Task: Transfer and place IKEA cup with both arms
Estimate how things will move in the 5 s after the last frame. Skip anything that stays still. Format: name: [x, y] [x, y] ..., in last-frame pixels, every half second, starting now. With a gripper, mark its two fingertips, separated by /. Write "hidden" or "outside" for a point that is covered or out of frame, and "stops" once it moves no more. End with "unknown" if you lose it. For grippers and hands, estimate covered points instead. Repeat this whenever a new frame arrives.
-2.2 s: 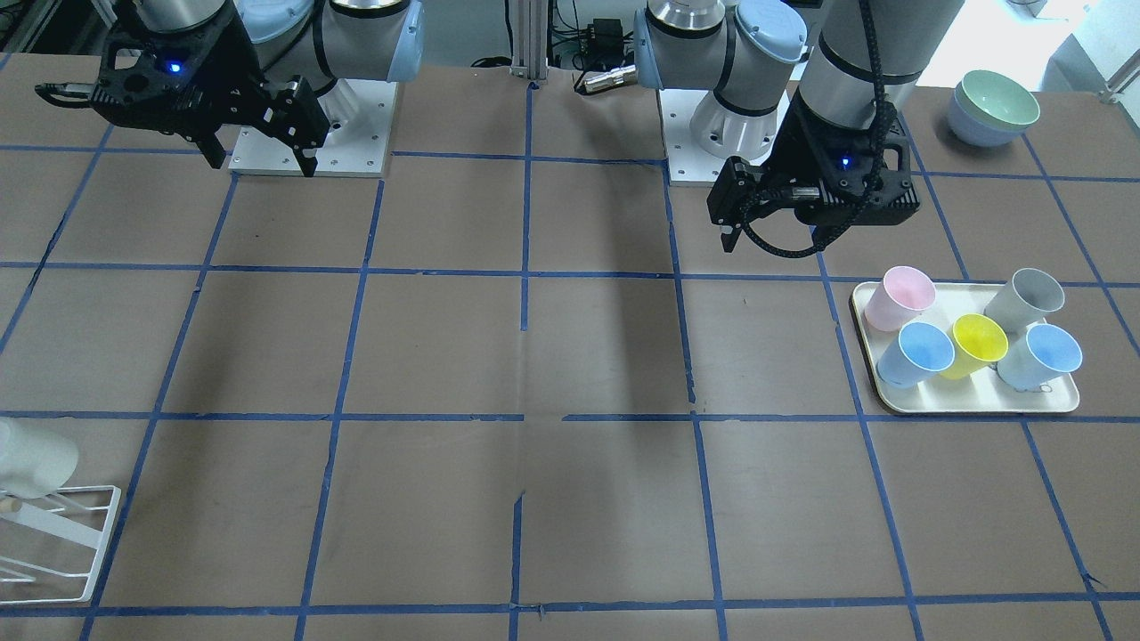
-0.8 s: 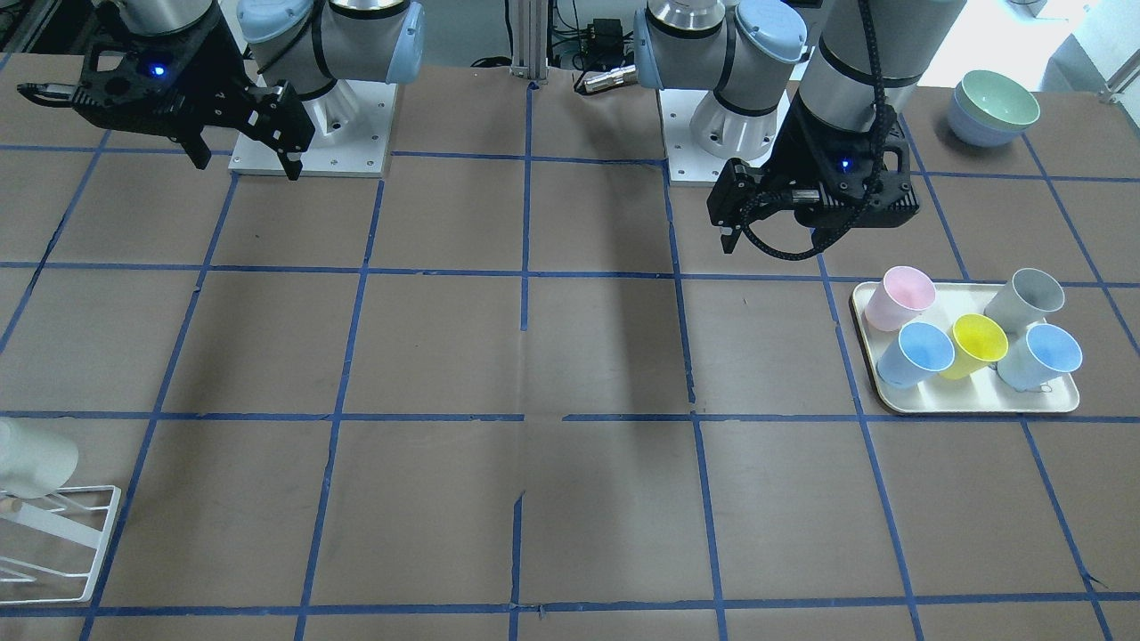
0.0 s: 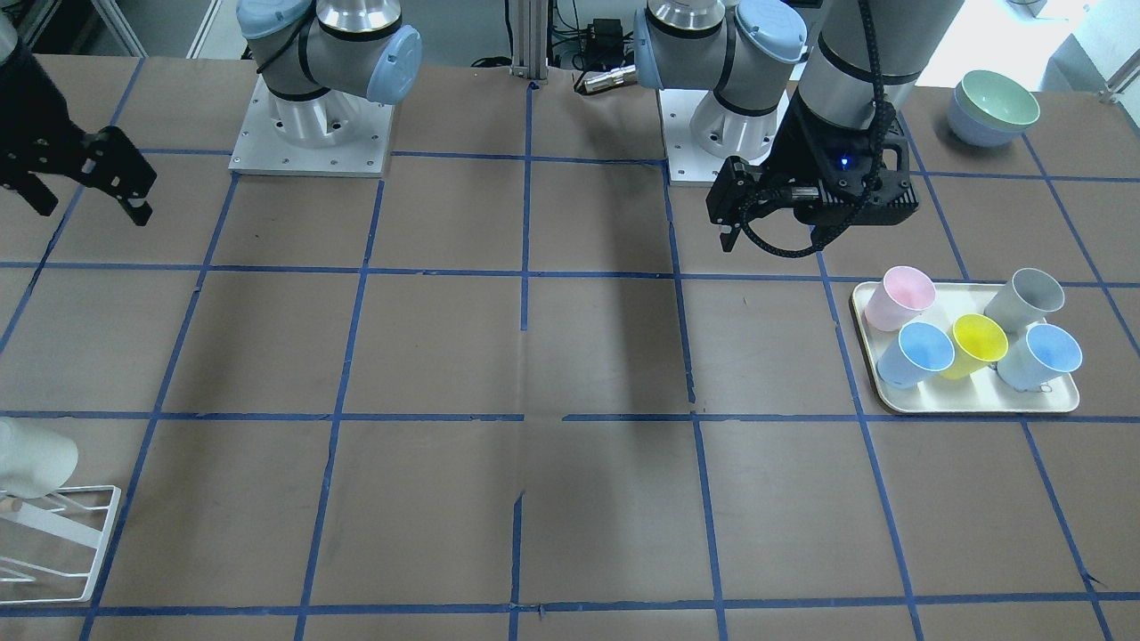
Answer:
robot's right gripper: [142, 221]/[54, 212] [67, 313]/outside [36, 377]/outside [35, 404]/outside [45, 423]/outside [51, 436]/outside [50, 438]/outside [48, 439]/outside [45, 440]/outside [41, 440]/outside [14, 440]/outside

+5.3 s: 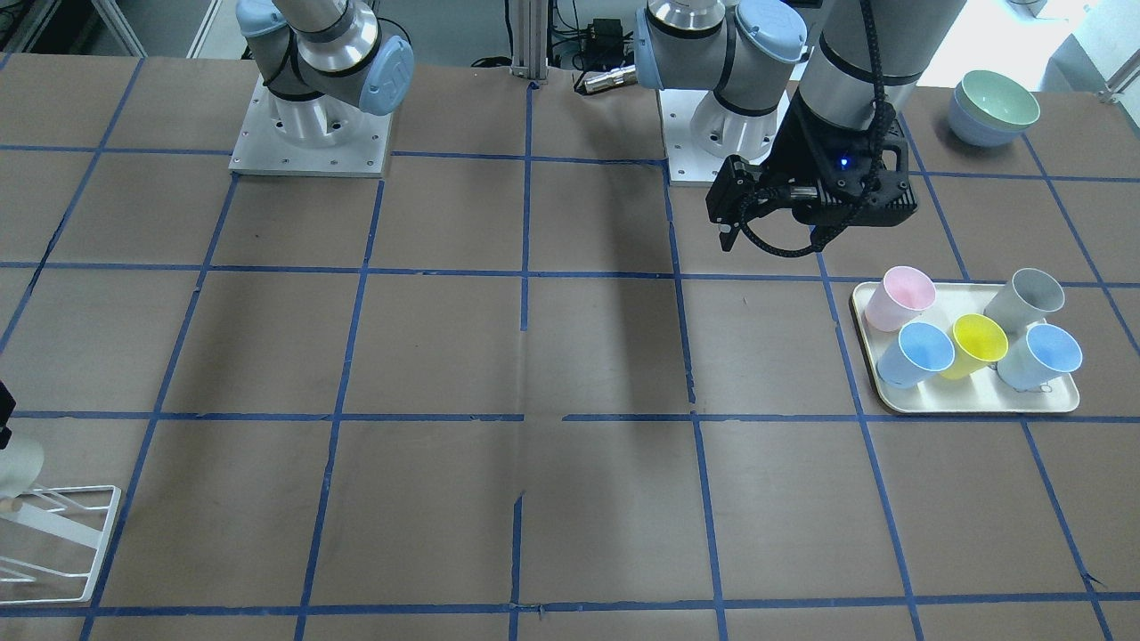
white plastic cup: [4, 463] [0, 426] [100, 383] [214, 338] [304, 298] [353, 264] [402, 230] [450, 200] [497, 178] [516, 171] [517, 173]
robot's left gripper: [814, 247]/[731, 244] [806, 256]/[734, 238] [711, 259]/[659, 219] [617, 217]/[589, 141] [564, 173]/[543, 82] [555, 153]/[536, 57] [553, 151]/[537, 51] [553, 174]/[541, 73] [555, 181]/[542, 84] [540, 174]/[531, 117] [532, 149]/[530, 142]
robot's right gripper: outside outside outside [172, 304]/[106, 324] [354, 237]/[314, 276] [388, 169]/[380, 219] [395, 177]/[405, 218] [428, 166]/[437, 203] [483, 146]/[484, 184] [490, 139]/[490, 177] [491, 141]/[491, 178]

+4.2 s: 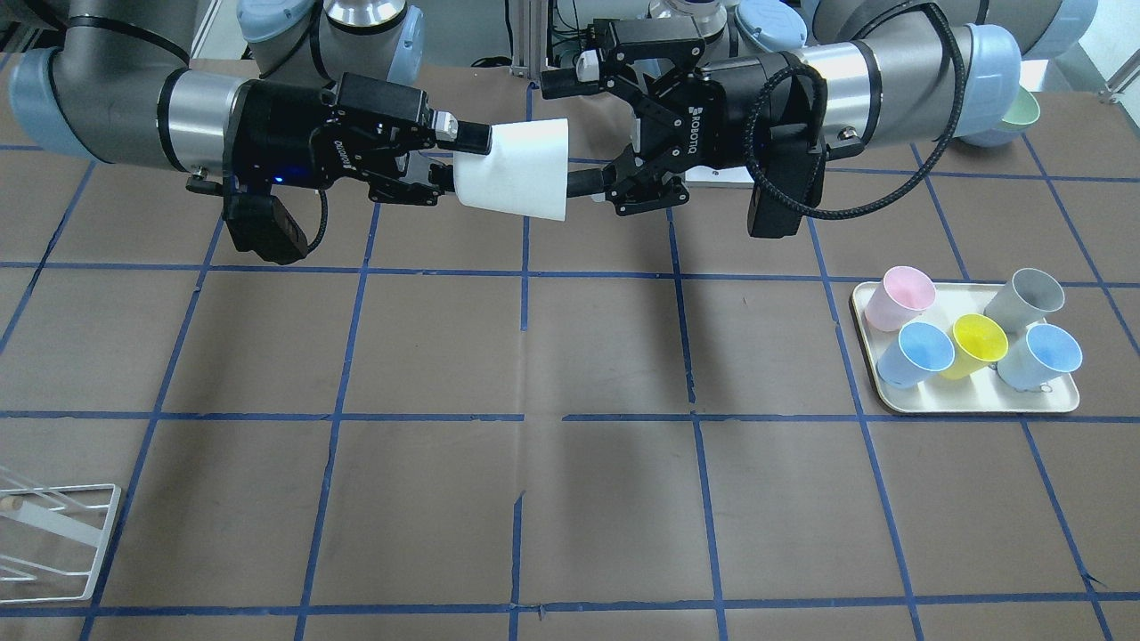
white plastic cup: [515, 169] [516, 172] [517, 174] [542, 189] [660, 249] [778, 310] [910, 308] [987, 282] [1000, 273] [989, 279] [978, 285]
robot's left gripper: [554, 183]/[541, 90] [533, 160]/[528, 133] [532, 148]/[530, 141] [534, 152]/[534, 147] [598, 253]/[596, 251] [736, 311]/[733, 310] [896, 287]/[893, 286] [976, 256]/[974, 254] [991, 245]/[989, 243] [977, 255]/[976, 253] [954, 269]/[953, 268]
robot's right gripper: [488, 143]/[489, 181] [490, 139]/[491, 176] [489, 144]/[490, 181] [455, 146]/[461, 193] [343, 209]/[341, 237] [280, 213]/[241, 225] [219, 212]/[157, 203] [230, 194]/[156, 181] [283, 184]/[204, 170] [322, 175]/[242, 167] [320, 162]/[237, 157]

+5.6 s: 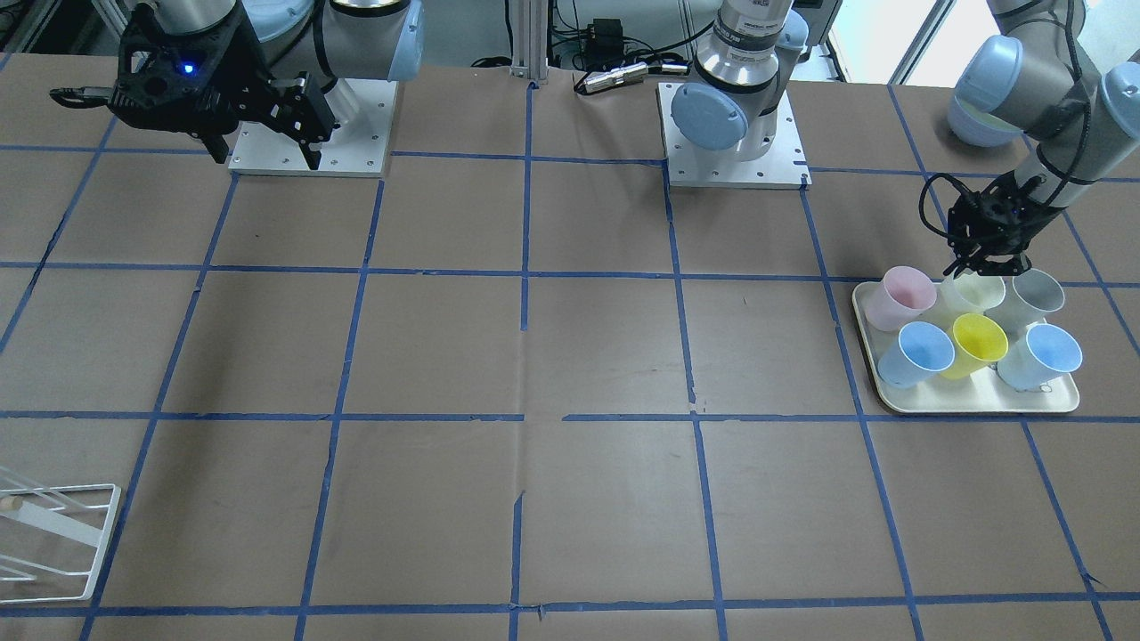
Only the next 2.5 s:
robot's left gripper: [951, 279]/[946, 274] [983, 283]/[947, 251] [1021, 269]/[963, 230] [983, 254]/[912, 218] [856, 231]/[777, 209] [766, 224]/[684, 215]
robot's right gripper: [314, 164]/[230, 158] [323, 150]/[240, 147] [328, 140]/[244, 138] stops

